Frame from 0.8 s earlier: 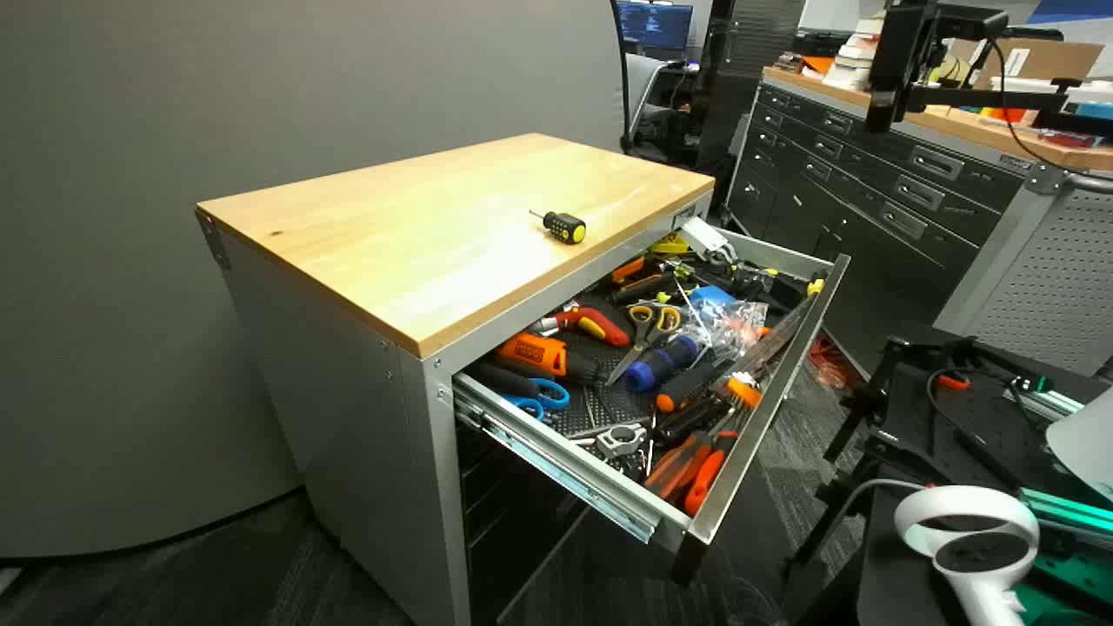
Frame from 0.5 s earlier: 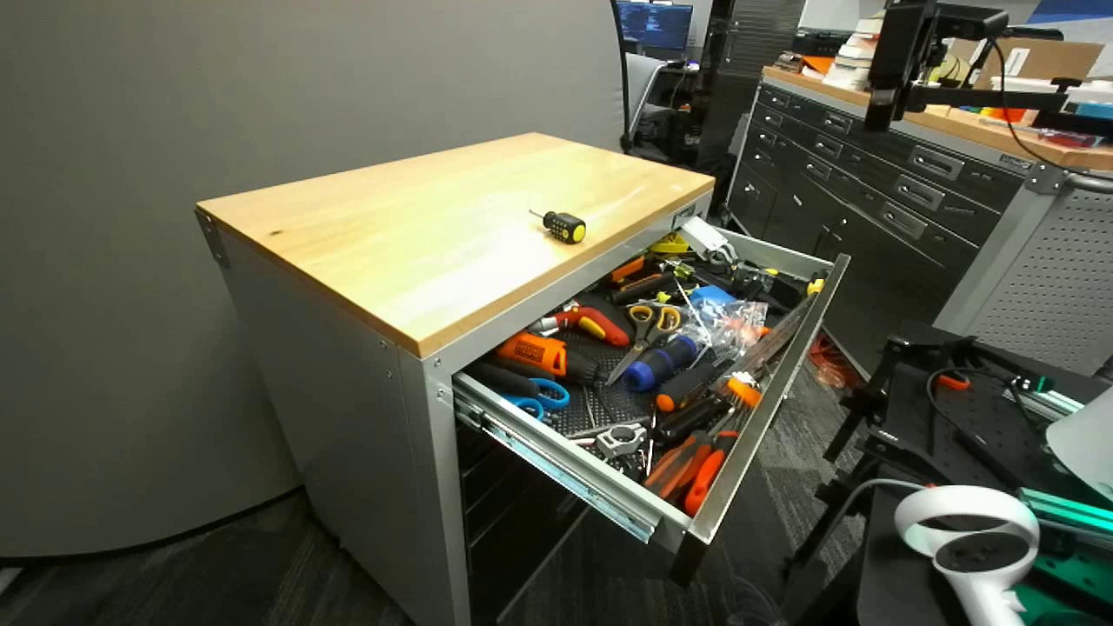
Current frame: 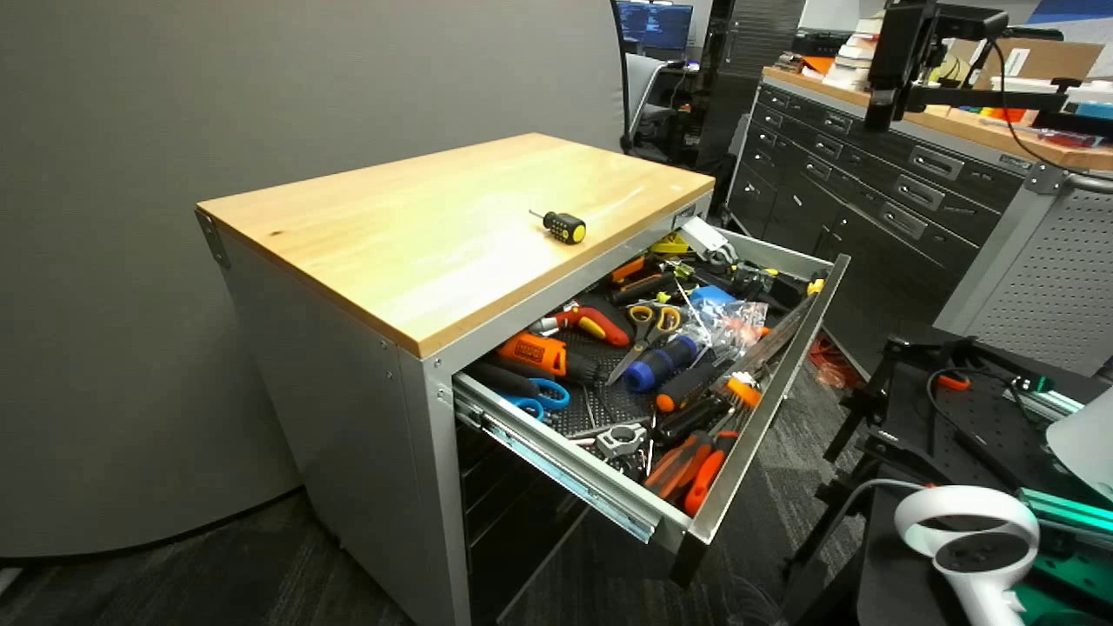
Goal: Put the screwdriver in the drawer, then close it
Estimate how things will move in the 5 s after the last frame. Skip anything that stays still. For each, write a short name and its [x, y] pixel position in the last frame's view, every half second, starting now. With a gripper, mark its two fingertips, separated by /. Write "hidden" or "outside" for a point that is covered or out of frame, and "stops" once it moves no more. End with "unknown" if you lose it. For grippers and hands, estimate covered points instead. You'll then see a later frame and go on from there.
stubby black and yellow screwdriver: [562, 226] [562, 226] [562, 226] [562, 226] [562, 226] [562, 226] [562, 226] [545, 221] [543, 218] [564, 229] [606, 262]
gripper: [887, 120]/[873, 132] [887, 120]/[873, 132] [887, 120]/[873, 132] [862, 132]/[835, 133] [696, 182]/[646, 171] [613, 192]/[564, 196] [610, 185]/[562, 193] [564, 250]/[513, 258] [552, 215]/[513, 222] [557, 215]/[538, 217] [649, 225]/[629, 231]

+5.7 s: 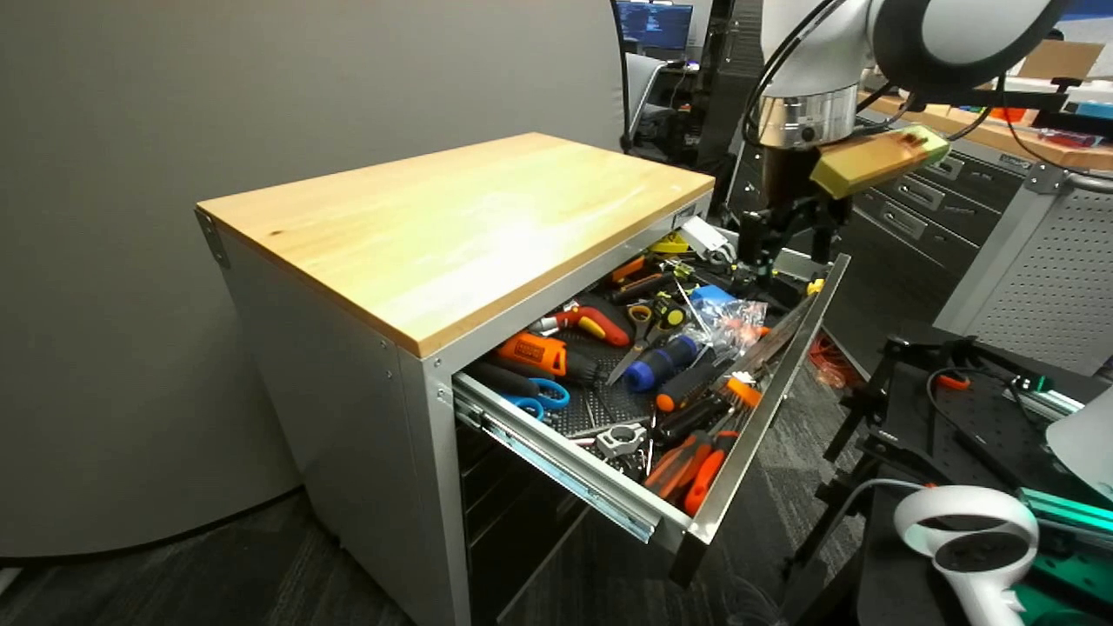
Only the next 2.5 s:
stubby black and yellow screwdriver: [668, 311] [668, 311] [663, 309] [626, 294] hidden hidden
metal tool drawer: [654, 370] [654, 370] [649, 369] [608, 356] [572, 350] [551, 345]
gripper: [813, 262]/[762, 287] [900, 275]/[863, 306] [843, 326]/[831, 334] [768, 319]/[768, 320] [686, 305]/[685, 305] [638, 278]/[637, 278]

